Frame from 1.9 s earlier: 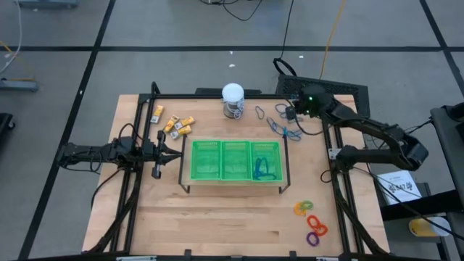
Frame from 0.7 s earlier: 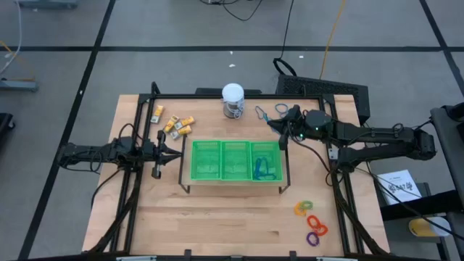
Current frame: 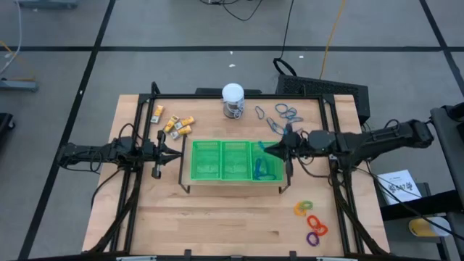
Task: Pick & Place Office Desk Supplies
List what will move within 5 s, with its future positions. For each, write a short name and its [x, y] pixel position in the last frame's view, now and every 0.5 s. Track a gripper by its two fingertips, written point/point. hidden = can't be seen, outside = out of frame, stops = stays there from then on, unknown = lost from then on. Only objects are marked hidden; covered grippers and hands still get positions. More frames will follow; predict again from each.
blue rubber band: [262, 148] [262, 162] [262, 165] [263, 169] stops
robot's right gripper: [266, 149]/[266, 149] [269, 164]/[269, 163] [269, 164]/[269, 163] [270, 166]/[269, 160] [290, 129]/[293, 125] [292, 135]/[296, 132] stops

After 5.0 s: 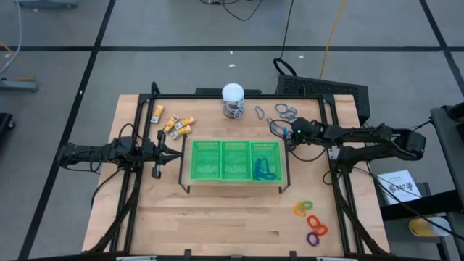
blue rubber band: [296, 133] [296, 133] [293, 130] [288, 123] [284, 119] [277, 136] [270, 152] [265, 166] [264, 169] stops
robot's right gripper: [291, 134]/[294, 132] [292, 133]/[293, 132] [289, 128]/[289, 128] [284, 116]/[284, 116] [284, 109]/[284, 109] [275, 117]/[275, 117] [275, 138]/[275, 138] [271, 160]/[271, 160] [270, 163]/[270, 161] [276, 143]/[277, 137] [288, 124]/[293, 120]

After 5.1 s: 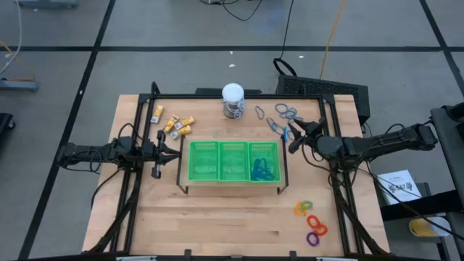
robot's right gripper: [291, 123]/[295, 119] [292, 135]/[296, 132] [286, 148]/[289, 144] [282, 151]/[284, 146] [278, 151]/[280, 146] [275, 148]/[278, 144] [276, 144]/[279, 140] [274, 143]/[275, 141] [275, 142]/[275, 142] stops

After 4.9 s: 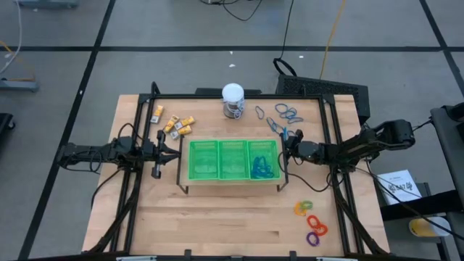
robot's right gripper: [277, 142]/[277, 142] [280, 140]/[281, 140] [280, 144]/[281, 143] [281, 146]/[284, 142] [288, 135]/[291, 133] [289, 136]/[293, 133] [290, 131]/[295, 128] [289, 134]/[293, 131] [288, 133]/[291, 131] [292, 129]/[296, 126] [294, 130]/[296, 128]

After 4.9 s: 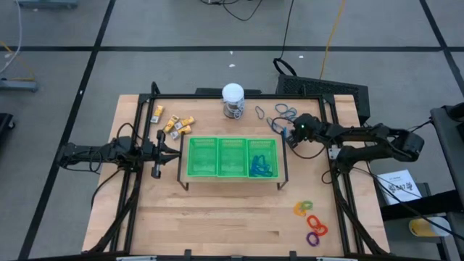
blue rubber band: [291, 136] [291, 133] [289, 124] [286, 114] [277, 126] [270, 141] [264, 156] [259, 163] stops
robot's right gripper: [293, 131]/[296, 128] [295, 127]/[295, 127] [292, 116]/[292, 116] [290, 104]/[290, 104] [278, 115]/[278, 115] [269, 146]/[269, 146] [269, 154]/[269, 154] [264, 158]/[264, 154] [269, 149]/[270, 141] [287, 117]/[291, 113] [291, 129]/[295, 127]

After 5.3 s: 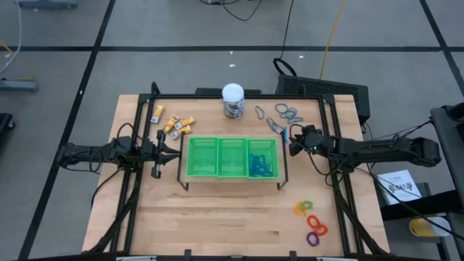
blue rubber band: [285, 133] [285, 133] [285, 133] [285, 134] [286, 134] [283, 132] [280, 126] [278, 119] [275, 118] [264, 132] [257, 149]
robot's right gripper: [290, 136]/[294, 134] [287, 140]/[291, 138] [283, 140]/[290, 137] [285, 139]/[290, 137] [287, 138]/[289, 138] [287, 138]/[287, 137] [284, 128]/[284, 128] [285, 119]/[285, 119] [283, 115]/[283, 115] [271, 130]/[271, 130] [267, 151]/[267, 151]

